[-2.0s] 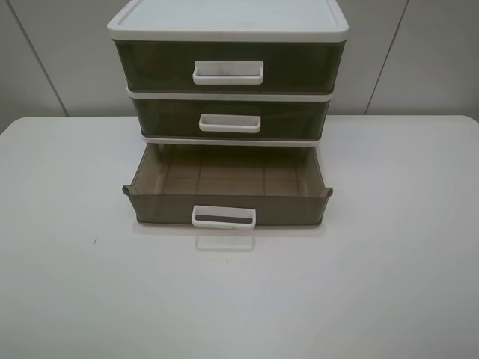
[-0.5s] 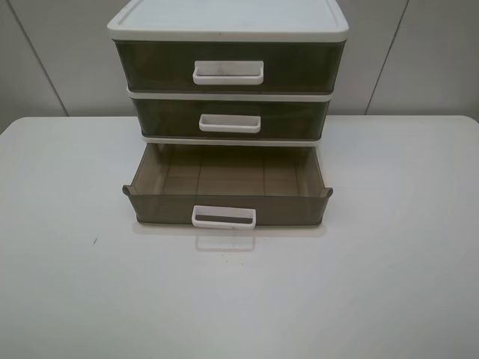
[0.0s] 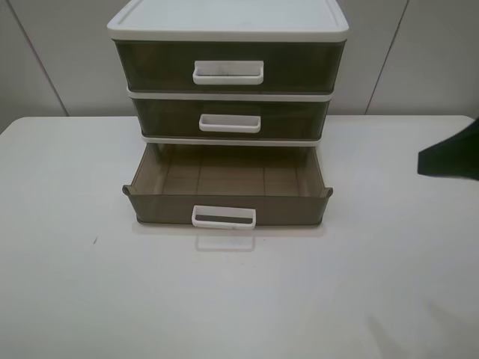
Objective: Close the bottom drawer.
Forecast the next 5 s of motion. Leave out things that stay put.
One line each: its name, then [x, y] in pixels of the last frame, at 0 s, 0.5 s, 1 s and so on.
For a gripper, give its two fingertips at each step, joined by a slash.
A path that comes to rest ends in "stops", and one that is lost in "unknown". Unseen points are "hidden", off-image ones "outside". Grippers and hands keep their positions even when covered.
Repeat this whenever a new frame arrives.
translucent olive drawer with white handle: [228, 184] [228, 184] [228, 184] [228, 184] [228, 184] [228, 184] [228, 184] [228, 183] [231, 181] [232, 174] [231, 166]
black robot gripper: [418, 163]/[476, 131] [274, 123]/[318, 93] [247, 177]/[299, 150] [228, 223]/[273, 188] [219, 233]/[256, 198] [225, 218]/[238, 206] [217, 215]/[225, 208] [213, 215]/[221, 209] [217, 203]/[224, 197] [224, 191]/[232, 186] [227, 179]/[234, 175]

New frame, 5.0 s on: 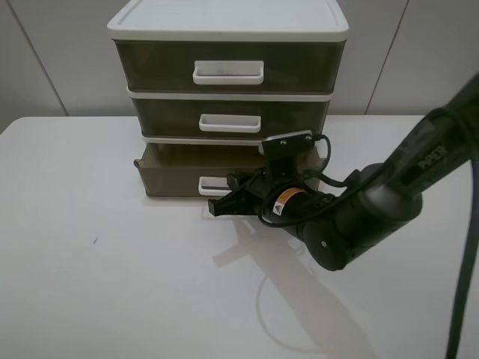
translucent olive drawer with white handle: [231, 166] [231, 161] [231, 159] stops
black robot gripper: [227, 179]/[234, 175] [229, 169]/[235, 164] [224, 166]/[230, 162] [219, 163]/[225, 159] [214, 162]/[221, 158] [212, 159]/[218, 155] [233, 177]/[241, 172] [345, 140]/[349, 131] outside outside outside

